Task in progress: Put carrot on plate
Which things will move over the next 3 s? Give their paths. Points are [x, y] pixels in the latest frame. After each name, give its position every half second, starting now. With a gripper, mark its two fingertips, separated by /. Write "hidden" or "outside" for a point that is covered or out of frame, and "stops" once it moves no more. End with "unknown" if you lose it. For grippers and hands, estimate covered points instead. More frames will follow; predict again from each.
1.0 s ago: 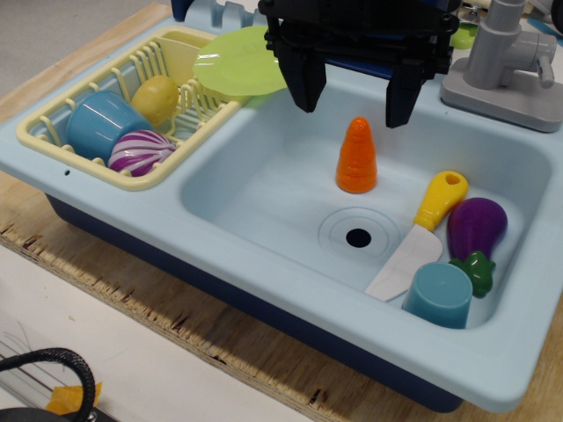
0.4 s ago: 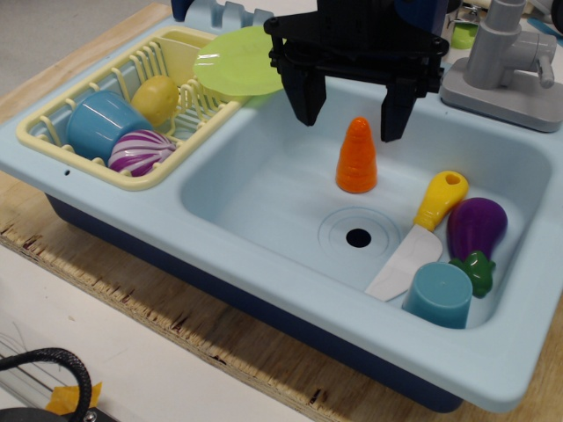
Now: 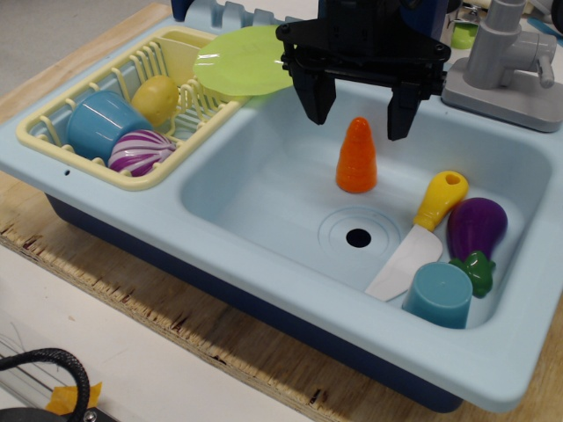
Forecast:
orange toy carrot: [356, 159] [356, 159] [356, 159] [359, 160] [355, 165] [354, 93] [326, 49]
black robot gripper: [319, 123]/[394, 139] [323, 134]/[393, 148] [331, 142]/[397, 156] [342, 145]/[380, 152] [337, 151]/[370, 156] [338, 78]/[375, 84] [310, 33]/[346, 40]

